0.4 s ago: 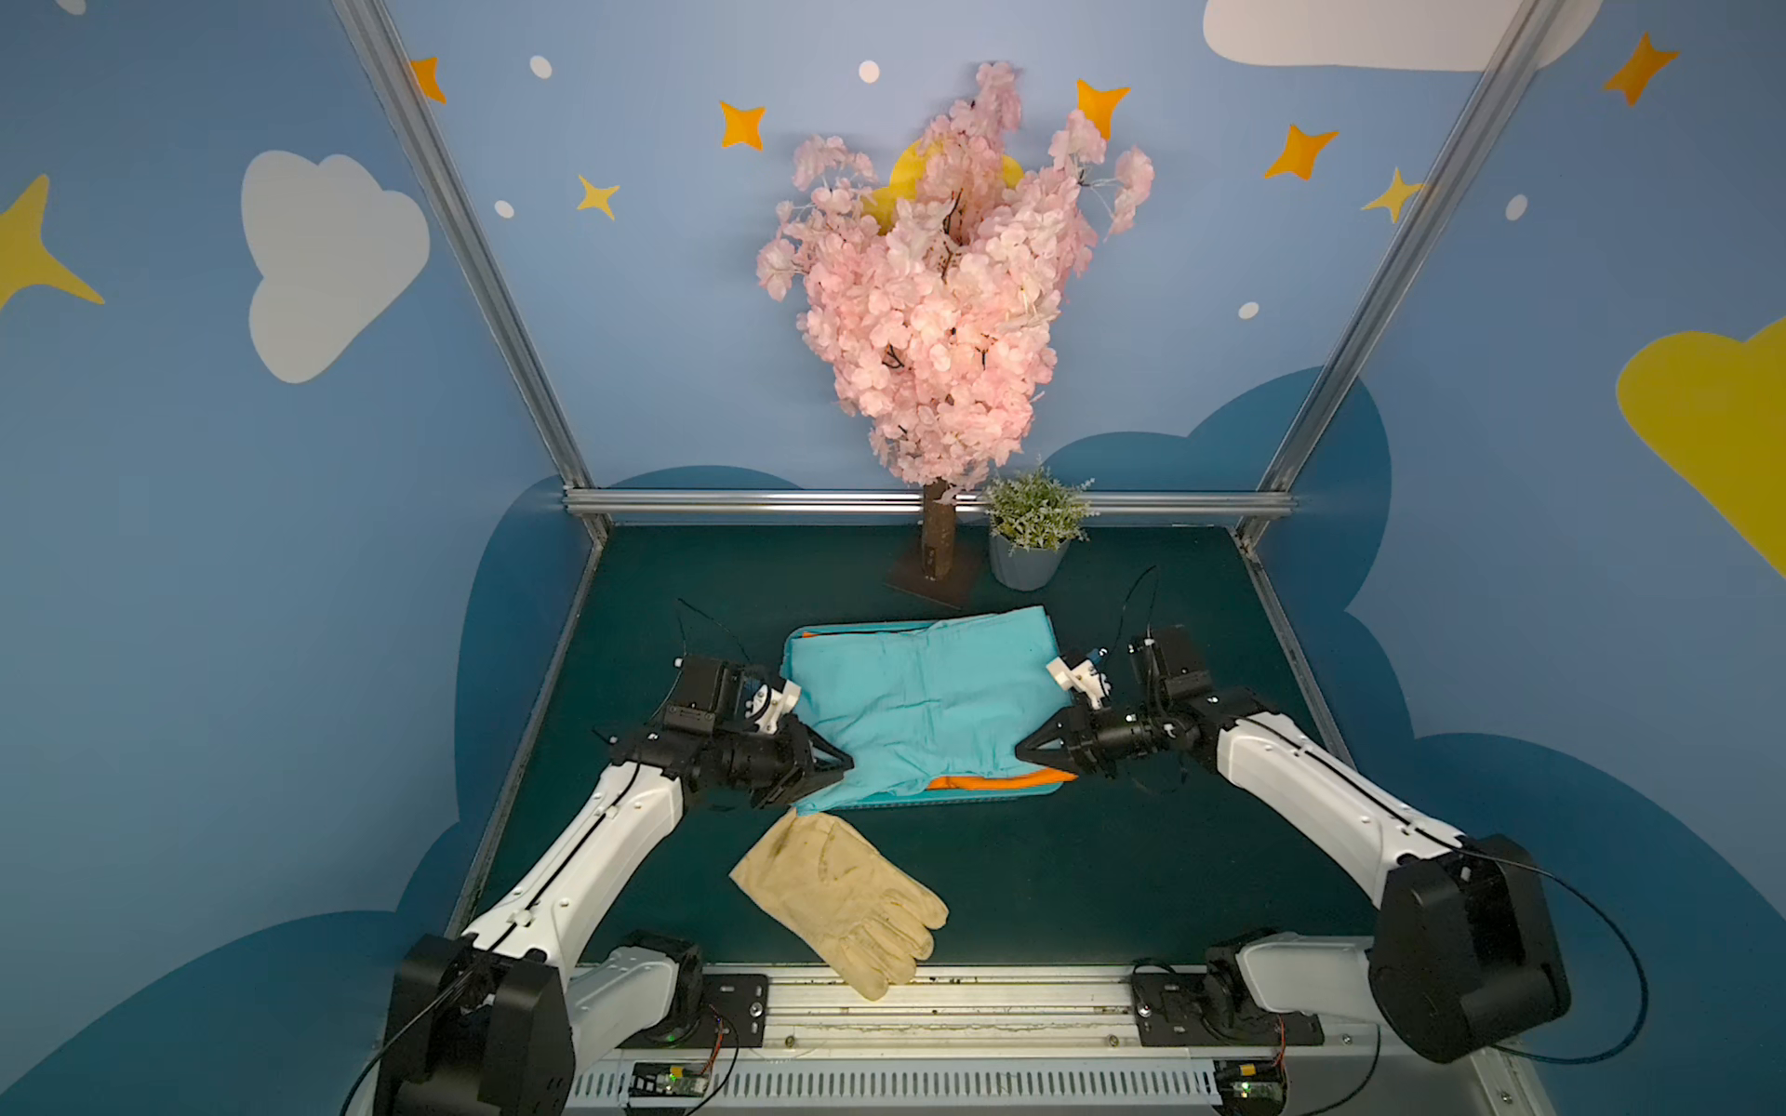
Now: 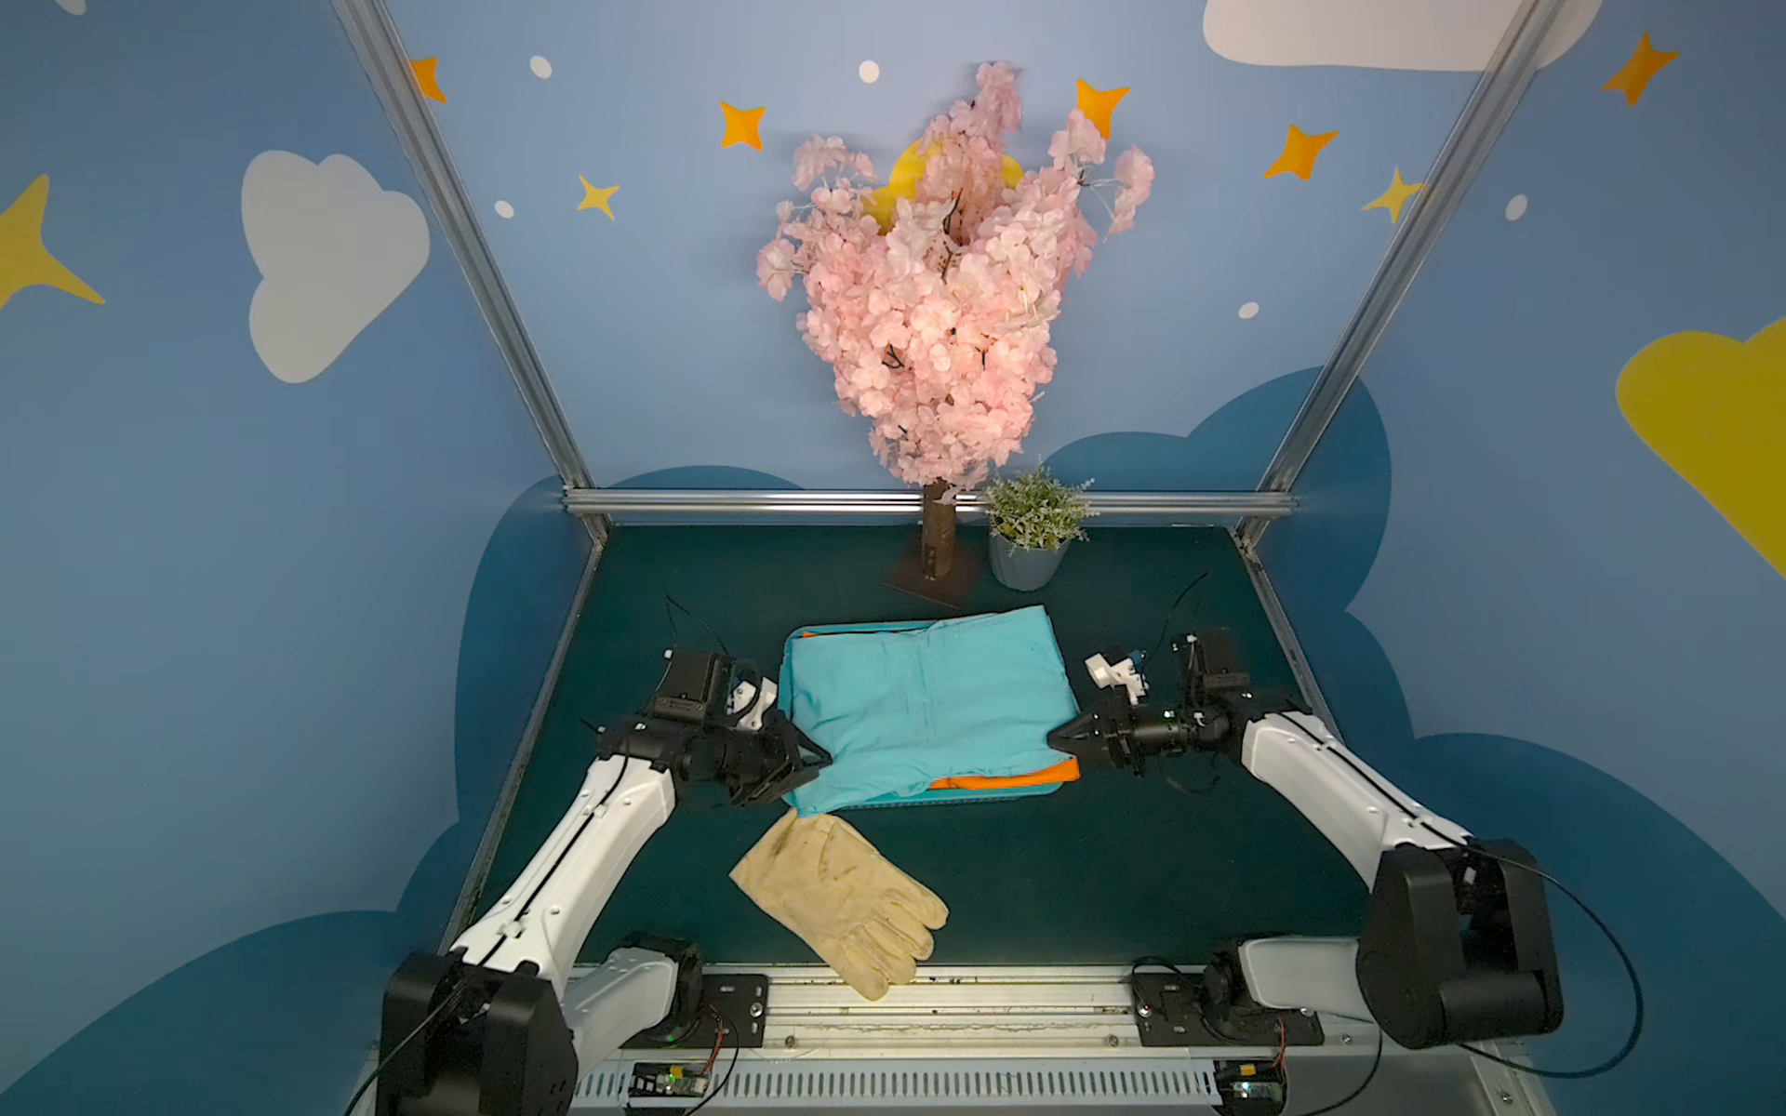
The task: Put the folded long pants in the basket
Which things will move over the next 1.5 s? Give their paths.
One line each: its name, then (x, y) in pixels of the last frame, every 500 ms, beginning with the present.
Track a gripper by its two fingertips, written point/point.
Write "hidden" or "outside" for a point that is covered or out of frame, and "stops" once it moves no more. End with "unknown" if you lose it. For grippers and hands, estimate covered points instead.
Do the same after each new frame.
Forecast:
robot's left gripper: (814, 768)/(828, 757) (671, 711)/(721, 688) (657, 731)/(707, 715) (681, 699)/(731, 693)
robot's right gripper: (1051, 738)/(1051, 738) (1159, 645)/(1209, 670) (1193, 729)/(1252, 749) (1153, 699)/(1217, 710)

